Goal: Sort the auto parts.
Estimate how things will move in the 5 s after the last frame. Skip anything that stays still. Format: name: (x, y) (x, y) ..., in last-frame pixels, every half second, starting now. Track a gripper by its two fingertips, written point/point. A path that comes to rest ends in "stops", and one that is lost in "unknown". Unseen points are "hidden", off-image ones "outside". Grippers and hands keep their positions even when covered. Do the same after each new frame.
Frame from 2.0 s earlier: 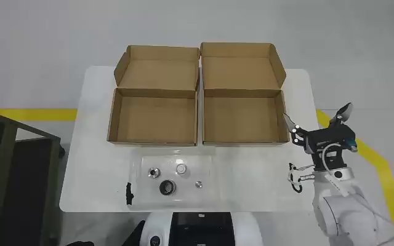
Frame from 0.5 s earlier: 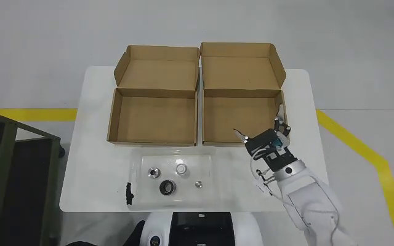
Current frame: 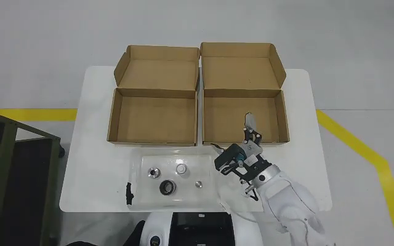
small white spray bottle: (181, 169) (181, 169) (181, 169) (181, 169) hidden hidden hidden hidden (195, 138) (221, 123) (231, 112)
robot's right gripper: (211, 146)/(245, 114) (188, 169)/(211, 129) (181, 188)/(194, 142) (181, 193)/(187, 148) (179, 192)/(183, 151) (179, 184)/(182, 155) (175, 178)/(176, 167) (166, 179)/(167, 165) (189, 145)/(194, 131) (220, 127)/(224, 113) (222, 112)/(230, 103)

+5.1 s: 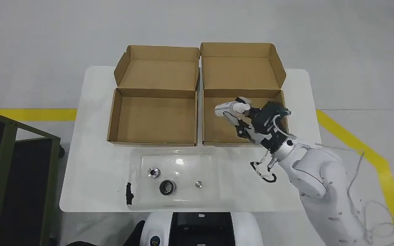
small white spray bottle: (232, 109) (231, 113) (226, 118) stops
robot's right gripper: (225, 111)/(233, 103) (226, 111)/(234, 104) (218, 119)/(224, 112) (216, 122)/(225, 113) (210, 131)/(237, 104) (195, 165)/(213, 123) (191, 186)/(201, 143) (191, 186)/(202, 143) (193, 197)/(198, 154) (195, 199)/(197, 159) (196, 193)/(196, 170)

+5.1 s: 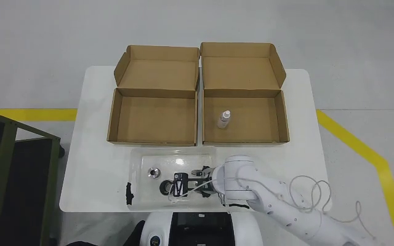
small metal fitting: hidden hidden hidden hidden hidden (185, 160) (195, 151) (212, 136) (242, 133) (248, 127) (245, 123)
black cylindrical sleeve: (167, 188) (167, 188) (169, 187) (173, 185) (177, 184) (181, 182) stops
silver flanged bushing: (154, 173) (154, 173) (155, 172) (159, 170) (163, 169) (167, 167) stops
clear plastic tray: (174, 178) (174, 178) (176, 178) (180, 176) (184, 174) (188, 172) stops
robot's right gripper: (196, 192)/(197, 172) (196, 181)/(196, 176) (198, 164)/(199, 159) (207, 156)/(209, 151) (213, 155)/(215, 150) (189, 165)/(191, 159) (187, 152)/(190, 145) (203, 138)/(206, 131) (243, 135)/(247, 131) (245, 125)/(249, 122) (242, 122)/(245, 119)

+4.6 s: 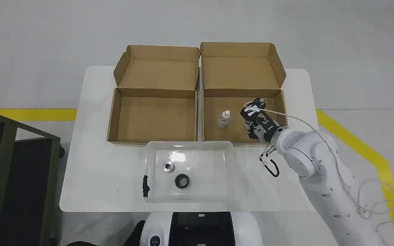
robot's right gripper: (245, 124)/(249, 120) (241, 122)/(245, 119) (234, 127)/(247, 116) (229, 133)/(255, 107) (209, 159)/(228, 121) (185, 182)/(194, 139) (184, 192)/(188, 150) (186, 193)/(189, 153) (182, 198)/(183, 158) (177, 193)/(176, 172) (177, 188)/(177, 167)

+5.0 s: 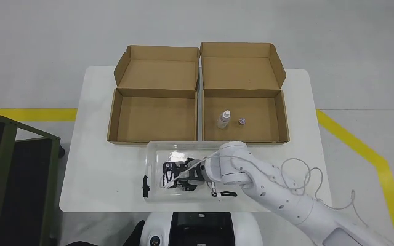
black cylindrical sleeve: (182, 177) (189, 168) (188, 156) (189, 147) (189, 138) (184, 130) (182, 126) stops
robot's right gripper: (177, 188)/(177, 167) (181, 178)/(183, 156) (182, 168)/(186, 145) (185, 153)/(191, 132) (182, 148)/(189, 127) (175, 134)/(185, 116) (170, 130)/(180, 114) (172, 131)/(182, 116) (173, 132)/(182, 118) (170, 137)/(183, 115) (162, 136)/(179, 104)

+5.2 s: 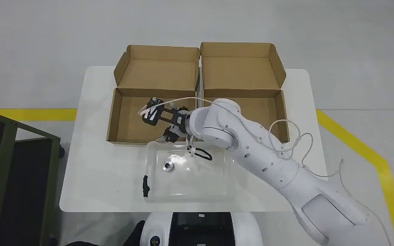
silver flanged bushing: (168, 166) hidden (168, 166) hidden hidden hidden (167, 156) (179, 137) (187, 129) (179, 129) (171, 128)
robot's right gripper: (158, 143)/(173, 106) (159, 181)/(164, 143) (167, 184)/(170, 152) (166, 177)/(169, 157) (163, 176)/(164, 165) (158, 175)/(160, 163) (163, 163)/(165, 150) (174, 145)/(177, 132) (182, 137)/(186, 125) (170, 137)/(175, 126) (162, 127)/(167, 117)

